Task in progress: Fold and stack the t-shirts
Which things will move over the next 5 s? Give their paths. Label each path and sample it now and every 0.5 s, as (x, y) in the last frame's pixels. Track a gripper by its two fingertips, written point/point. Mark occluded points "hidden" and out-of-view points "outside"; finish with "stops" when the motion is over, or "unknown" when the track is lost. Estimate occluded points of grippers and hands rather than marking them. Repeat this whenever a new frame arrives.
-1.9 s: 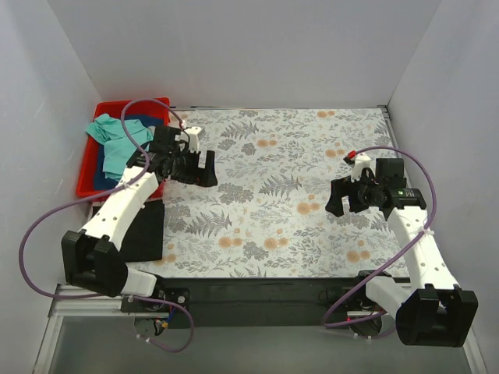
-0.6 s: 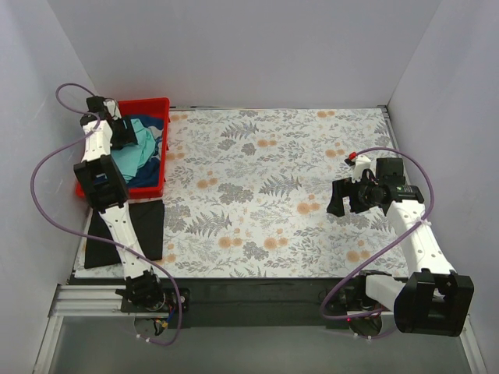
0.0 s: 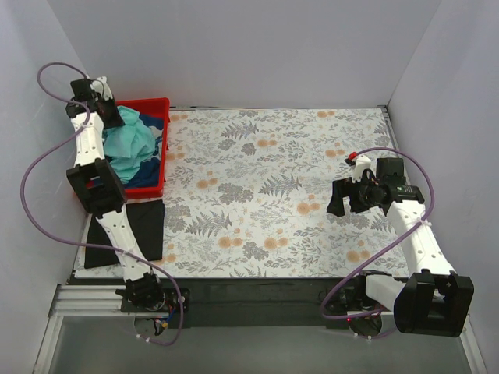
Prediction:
teal t-shirt: (128, 143) (217, 85) (244, 174) (244, 189) (244, 189) (244, 189) (244, 189) (244, 189) (242, 186) (276, 166) (285, 176)
robot's left gripper: (124, 123)/(125, 122) (196, 55)/(198, 56) (197, 146)/(212, 147) (198, 182)/(208, 188) (184, 178)/(194, 189) (150, 136)/(164, 138) (143, 146)/(156, 144) (144, 150)/(157, 149) (148, 148)/(160, 147) (197, 161)/(208, 166) (214, 176)/(224, 184)
robot's right gripper: (328, 209)/(349, 203) (329, 207)/(350, 200) (331, 206)/(352, 199) (314, 198)/(331, 188) (291, 193)/(305, 177) (225, 167)/(233, 149) (193, 189)/(197, 172) (190, 185)/(192, 175) (198, 157)/(198, 157) (327, 97)/(327, 97) (343, 164)/(343, 164)

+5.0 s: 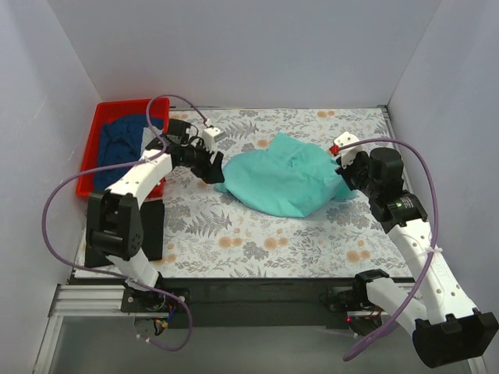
teal t-shirt: (285, 177) (287, 177) (291, 171) (288, 187) (291, 189) (291, 190) (290, 190) (290, 190) (290, 190) (290, 190) (290, 183)
robot's left gripper: (215, 172)/(225, 180) (234, 158)/(243, 163) (240, 146)/(241, 147) (200, 224)/(200, 235) (207, 206)/(209, 215) (216, 230)/(217, 232) (216, 248)/(215, 250) (212, 205)/(218, 215) (212, 219)/(218, 227) (217, 227)/(220, 234) (218, 221)/(218, 222)
robot's right gripper: (343, 165)/(343, 165) (350, 172)/(350, 172) (365, 160)/(365, 160) (361, 203)/(361, 203) (356, 215)/(356, 215) (355, 217)/(355, 217) (355, 218)/(355, 218) (355, 219)/(355, 219) (356, 219)/(356, 219) (356, 220)/(356, 220) (357, 215)/(357, 215)

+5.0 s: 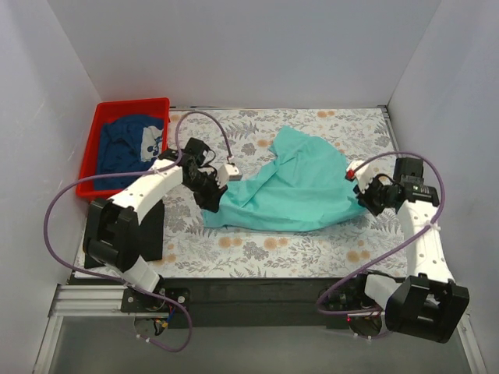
teal t-shirt: (290, 186) (285, 139) (307, 132) (300, 158) (311, 74) (287, 118) (293, 138) (311, 119) (296, 137) (302, 65) (277, 100)
robot's left gripper: (217, 209)/(217, 210) (192, 117)/(193, 118) (149, 97)/(151, 98) (188, 89)/(190, 90) (192, 33)/(193, 34) (201, 135)/(202, 136) (199, 134)/(201, 135) (162, 82)/(164, 84) (178, 65)/(180, 66) (191, 12)/(193, 13) (194, 102)/(196, 104)
robot's right gripper: (359, 202)/(359, 202) (391, 100)/(391, 100) (453, 69)/(453, 69) (417, 59)/(417, 59) outside (365, 127)/(365, 127) (375, 118)/(375, 118) (455, 38)/(455, 38) (425, 36)/(425, 36) outside (366, 88)/(366, 88)

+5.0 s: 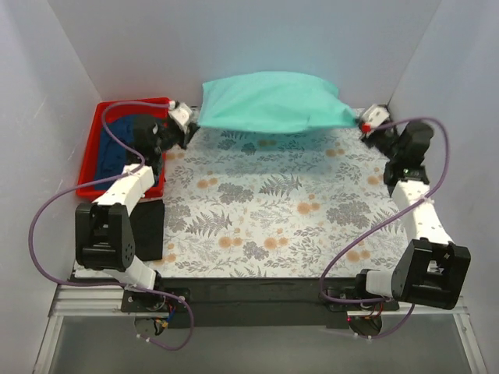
teal t-shirt: (274, 103) (277, 139) (281, 170) stops
robot's left gripper: (198, 123)/(200, 125) (201, 178)/(203, 180) (198, 207)/(199, 210) (199, 211)/(200, 213) (200, 196)/(201, 197) (199, 192)/(200, 193) (200, 193)/(201, 195) (199, 195)/(200, 196) (199, 191)/(200, 192) stops
robot's right gripper: (354, 117)/(354, 117) (338, 171)/(338, 171) (343, 202)/(343, 202) (344, 214)/(344, 214) (345, 195)/(345, 195) (345, 186)/(345, 186) (343, 185)/(343, 185) (342, 185)/(342, 185) (342, 178)/(342, 178) stops

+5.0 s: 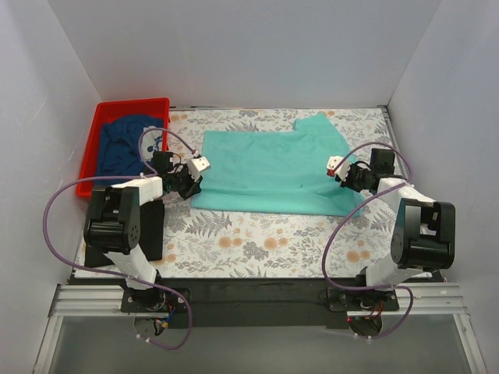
teal t-shirt: (279, 168) (279, 168) (279, 168) (279, 170) (279, 182) (279, 189) stops
robot's left gripper: (199, 188)/(201, 190) (188, 175)/(200, 183) (189, 201)/(203, 202) (195, 205)/(198, 205) (190, 224)/(191, 224) (189, 193)/(196, 196) (220, 183)/(225, 190) (219, 187)/(224, 193) (220, 188)/(225, 194) (219, 189)/(224, 195) (219, 177)/(229, 182)
robot's right gripper: (342, 179)/(343, 177) (355, 171)/(363, 162) (350, 205)/(359, 200) (356, 209)/(356, 209) (358, 226)/(359, 226) (354, 203)/(363, 199) (345, 203)/(353, 204) (342, 201)/(347, 203) (342, 194)/(342, 194) (340, 192)/(340, 192) (341, 180)/(353, 173)

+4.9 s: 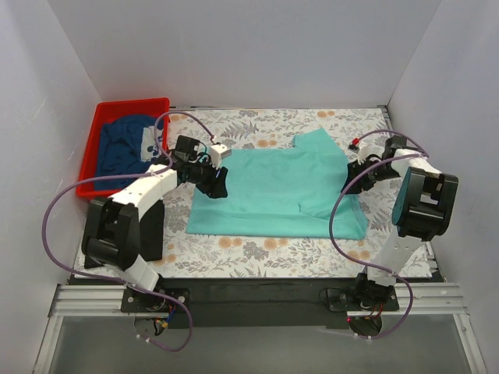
robot's left gripper: (220, 189)/(227, 195) (205, 139)/(218, 143) (205, 142)/(219, 145) (206, 146)/(219, 149) (205, 147)/(218, 151) (204, 138)/(213, 144) (207, 145)/(212, 151) (208, 150)/(210, 153) (209, 154)/(209, 155) (206, 153)/(207, 154) (204, 164)/(205, 165)
robot's right gripper: (341, 192)/(346, 189) (347, 134)/(363, 127) (326, 146)/(340, 139) (323, 132)/(332, 128) (320, 133)/(322, 132) (317, 132)/(317, 132) (319, 133)/(319, 133) (320, 133)/(320, 133) (323, 120)/(323, 120) (328, 126)/(328, 126) (331, 137)/(331, 137)

